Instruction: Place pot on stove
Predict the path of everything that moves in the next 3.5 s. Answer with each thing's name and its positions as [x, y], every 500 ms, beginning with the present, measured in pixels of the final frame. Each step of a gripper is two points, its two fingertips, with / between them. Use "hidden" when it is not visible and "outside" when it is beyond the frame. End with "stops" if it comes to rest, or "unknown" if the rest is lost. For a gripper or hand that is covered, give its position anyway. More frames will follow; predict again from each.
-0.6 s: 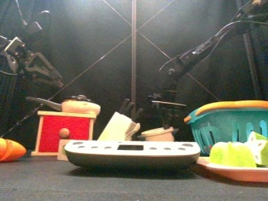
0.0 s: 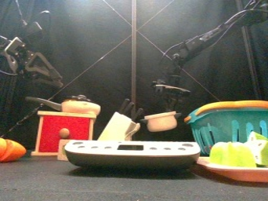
cream pot with gray handles: [162, 122] [163, 112] [160, 100] [149, 89] [138, 92] [135, 107] [135, 115] [132, 119]
left gripper: [62, 79]/[62, 86] [62, 79]/[62, 86] [62, 79]/[62, 86] [61, 80]/[61, 87] [62, 77]/[61, 82] [64, 70]/[62, 73] [64, 67]/[63, 70] [64, 67]/[63, 70]
right gripper: [169, 117]/[172, 117] [170, 106]/[173, 107] [167, 94]/[170, 95] [158, 84]/[161, 86] [149, 87]/[153, 90] [147, 100]/[150, 102] [146, 104]/[153, 106] [144, 107]/[156, 108]

